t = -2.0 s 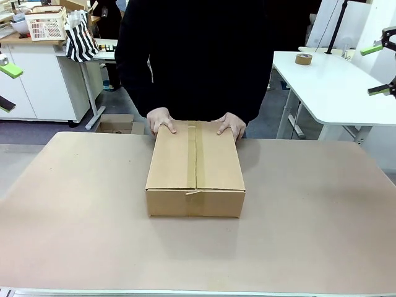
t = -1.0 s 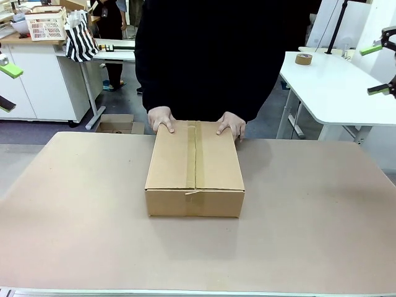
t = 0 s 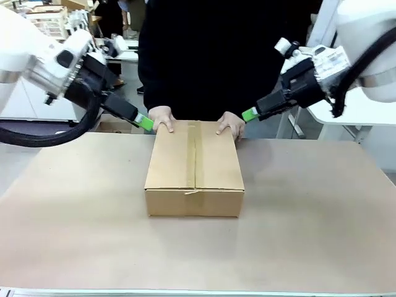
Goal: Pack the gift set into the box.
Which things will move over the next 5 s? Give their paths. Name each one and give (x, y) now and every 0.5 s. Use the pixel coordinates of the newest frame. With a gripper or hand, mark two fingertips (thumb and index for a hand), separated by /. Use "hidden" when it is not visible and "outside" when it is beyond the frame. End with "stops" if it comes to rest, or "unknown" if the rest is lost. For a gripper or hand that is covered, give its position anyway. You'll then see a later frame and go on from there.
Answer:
hand on the left: (171, 131)/(155, 131) (171, 131)/(155, 131) (171, 131)/(155, 131) (172, 131)/(155, 131) (171, 131)/(155, 131) (171, 131)/(155, 131) (169, 130)/(155, 131) (168, 130)/(154, 131) (168, 130)/(154, 131) (168, 130)/(154, 131) (176, 124)/(162, 124)
robot's left gripper: (152, 128)/(143, 124) (165, 131)/(156, 119) (173, 131)/(164, 118) (166, 136)/(163, 116) (167, 136)/(165, 115) (175, 148)/(175, 130) (173, 155)/(173, 138) (174, 158)/(175, 141) stops
robot's right gripper: (258, 119)/(245, 118) (228, 119)/(222, 130) (220, 143)/(220, 156) (219, 139)/(221, 153) (219, 136)/(221, 150) (212, 138)/(214, 151) (210, 145)/(215, 158) stops

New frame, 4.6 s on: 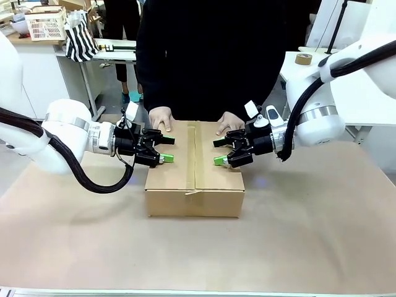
brown packing tape roll: (303, 59) (303, 59) (303, 59) (303, 59) (309, 56) (299, 51) (253, 48) (221, 47) (212, 45) (206, 42) (203, 48)
hand on the left: (168, 130)/(154, 131) (178, 122)/(164, 123) (185, 116)/(171, 116) outside outside outside outside (214, 32)/(219, 26) (205, 31)/(209, 27) (198, 28)/(202, 30) (195, 32)/(200, 31)
hand on the right: (218, 133)/(234, 139) (221, 130)/(236, 135) (224, 128)/(237, 131) outside (303, 53)/(306, 50) (296, 54)/(295, 58) (256, 51)/(245, 57) (229, 48)/(216, 54) (220, 44)/(215, 55) (214, 42)/(210, 58) (212, 43)/(208, 54)

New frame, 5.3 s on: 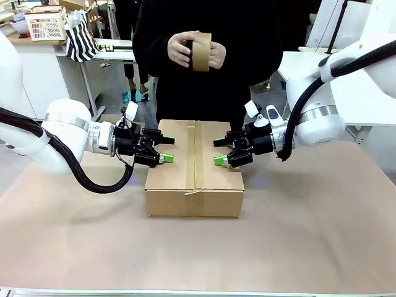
brown packing tape roll: (201, 52) (204, 70) (201, 84) (200, 94) (198, 106) (197, 112) (198, 111) (197, 107) (195, 104) (194, 105) (194, 119)
hand on the left: (193, 35)/(199, 32) (196, 46)/(196, 49) (197, 68)/(199, 73) (196, 112)/(199, 117) (195, 179)/(193, 183) (192, 206)/(182, 221) (195, 173)/(185, 193) (204, 103)/(207, 112) (198, 100)/(201, 112) (195, 104)/(199, 117) (192, 116)/(197, 128)
hand on the right: (211, 43)/(207, 51) (210, 54)/(198, 61) (203, 64)/(205, 77) (198, 78)/(207, 90) (198, 97)/(205, 106) (197, 106)/(205, 113) (198, 103)/(206, 111) (200, 96)/(205, 107) (198, 98)/(203, 108) (195, 104)/(201, 111) (194, 116)/(200, 120)

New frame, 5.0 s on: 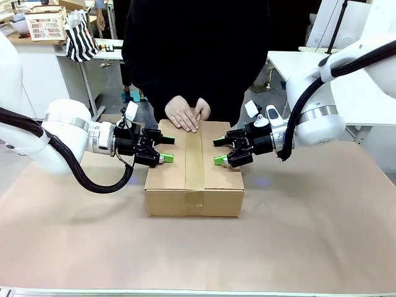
brown packing tape roll: (194, 119) (193, 124) (231, 121) hidden hidden hidden hidden hidden hidden hidden hidden
hand on the right: (194, 116)/(200, 120) (191, 114)/(197, 121) (229, 114)/(234, 122) outside outside outside outside outside outside outside outside
robot's left gripper: (174, 159)/(175, 141) (174, 160)/(175, 142) (174, 160)/(175, 142) (174, 159)/(175, 142) (174, 159)/(175, 142) (174, 159)/(175, 142) (174, 159)/(176, 141) (164, 130)/(170, 128) (164, 130)/(170, 128) (161, 126)/(168, 128) (158, 134)/(165, 138)
robot's right gripper: (213, 146)/(214, 161) (214, 146)/(214, 161) (213, 146)/(214, 161) (213, 146)/(214, 161) (213, 146)/(214, 161) (213, 146)/(214, 161) (213, 146)/(214, 161) (216, 148)/(217, 154) (216, 148)/(217, 154) (217, 149)/(218, 152) (233, 143)/(230, 132)

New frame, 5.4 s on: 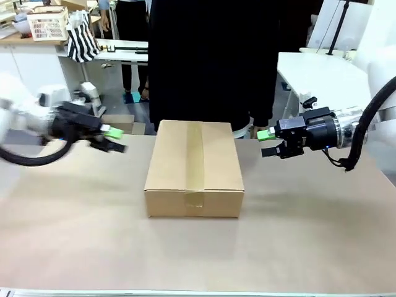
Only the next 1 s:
robot's left gripper: (122, 137)/(127, 149) (97, 129)/(101, 142) (103, 131)/(107, 144)
robot's right gripper: (260, 153)/(257, 136) (283, 145)/(281, 126) (276, 148)/(273, 130)

